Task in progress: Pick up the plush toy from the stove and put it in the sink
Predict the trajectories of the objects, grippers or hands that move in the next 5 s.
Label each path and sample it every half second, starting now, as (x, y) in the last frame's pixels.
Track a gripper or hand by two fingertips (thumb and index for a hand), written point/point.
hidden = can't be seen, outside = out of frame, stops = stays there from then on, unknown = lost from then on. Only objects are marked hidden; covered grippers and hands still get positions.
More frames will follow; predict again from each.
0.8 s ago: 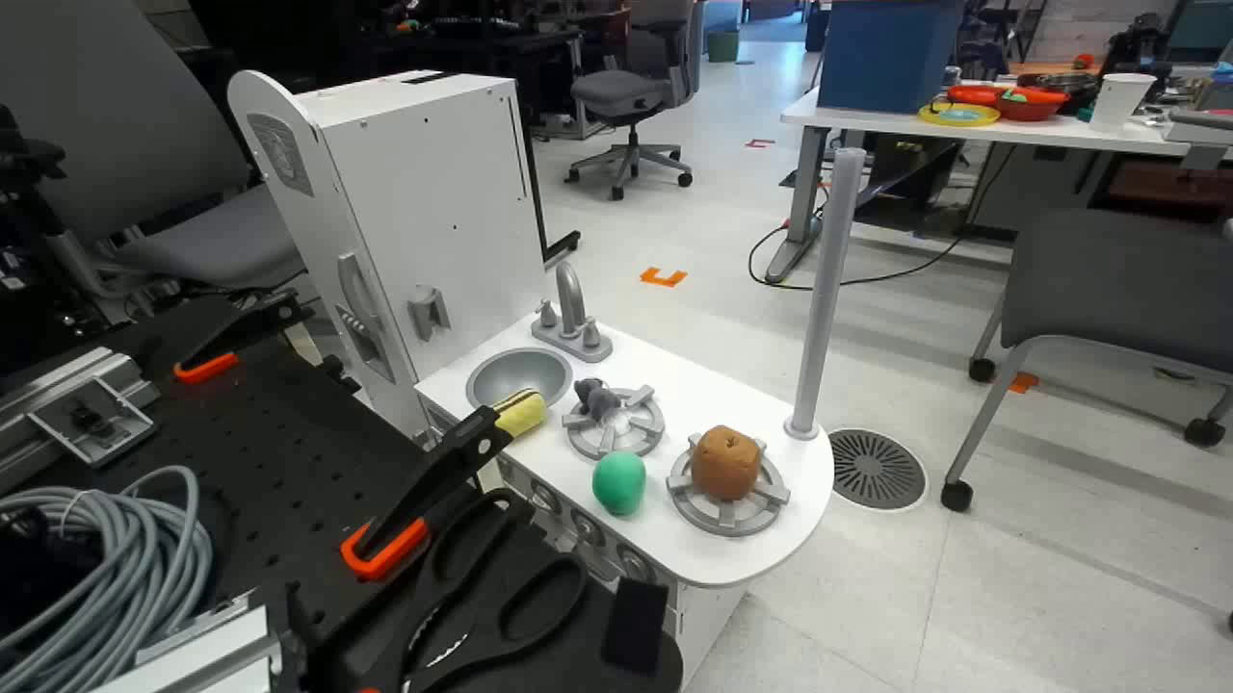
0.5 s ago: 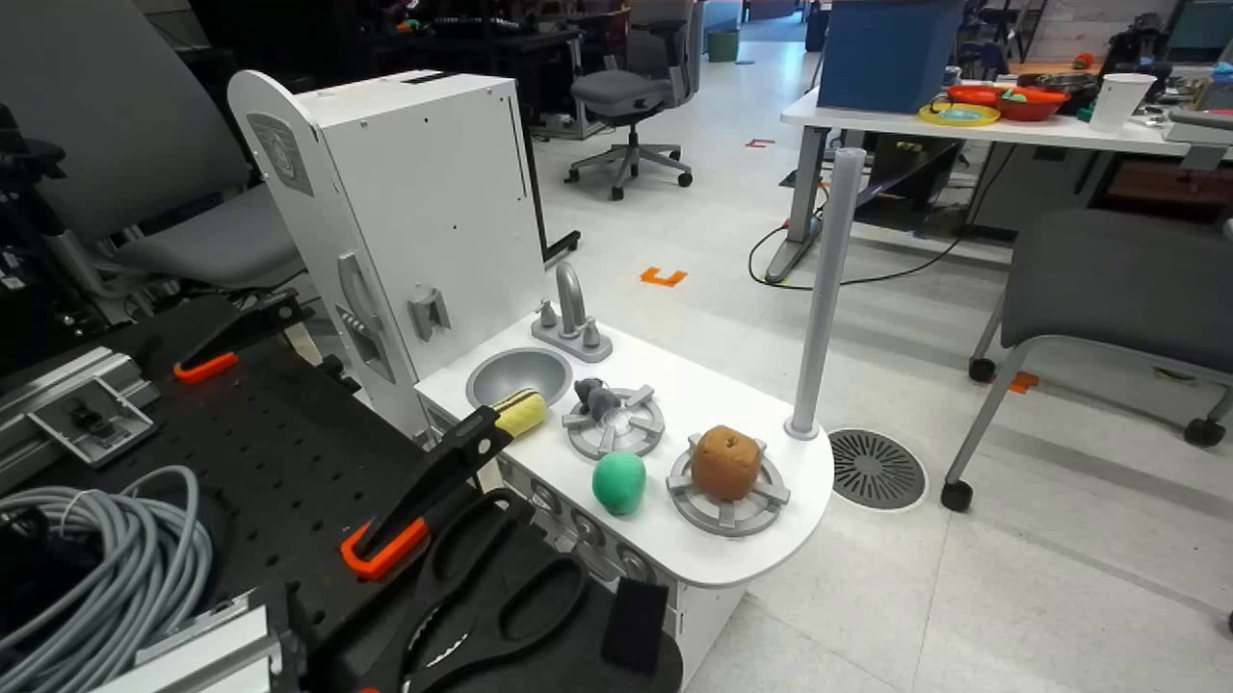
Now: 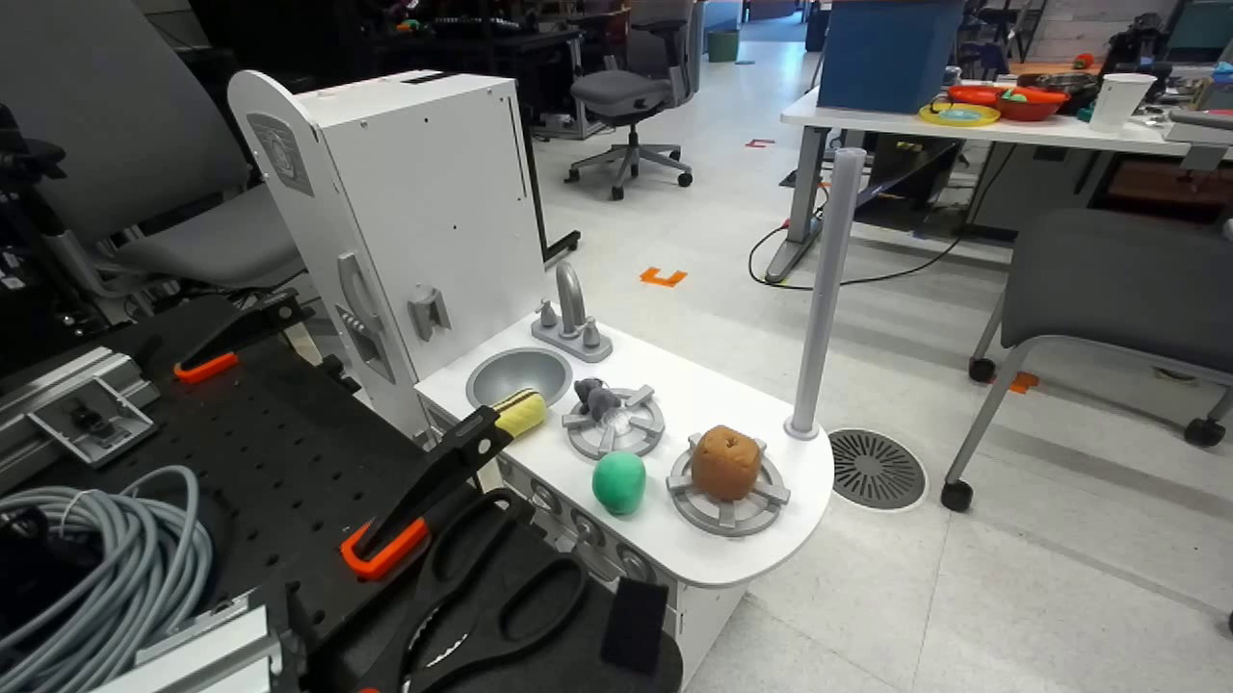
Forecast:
yellow plush toy: (518, 412) (518, 412) (518, 412) (518, 412) (518, 412) (518, 412) (518, 412) (526, 409) (526, 399) (518, 384) (511, 378)
white VR controller: hidden hidden hidden hidden hidden (967, 687) (921, 683) (913, 685) (964, 626) (955, 585) (895, 602)
human hand: outside outside outside outside outside (954, 691)/(944, 658) (906, 691)/(896, 635) (923, 686)/(909, 654) (903, 608)/(966, 533) (866, 558)/(961, 454) (836, 586)/(904, 465)
gripper: outside outside outside/(427, 3) (570, 196)/(532, 168) (503, 337)/(491, 288) (473, 422)/(462, 371) (487, 430)/(465, 388) (517, 431)/(493, 402) (528, 428)/(519, 419) (509, 396)/(505, 390) (505, 389)/(498, 378)

